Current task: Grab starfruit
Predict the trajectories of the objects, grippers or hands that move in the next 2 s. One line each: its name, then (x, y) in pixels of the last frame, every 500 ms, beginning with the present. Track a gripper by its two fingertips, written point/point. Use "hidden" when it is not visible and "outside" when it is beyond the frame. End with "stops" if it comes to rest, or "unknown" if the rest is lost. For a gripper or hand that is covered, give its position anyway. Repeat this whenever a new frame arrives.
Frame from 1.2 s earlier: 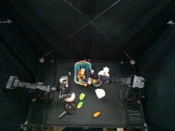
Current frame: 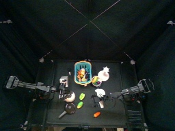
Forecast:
right gripper: (92, 102)/(92, 96) (84, 101)/(83, 95) (81, 101)/(80, 94) (81, 100)/(81, 94) (82, 99)/(82, 93)

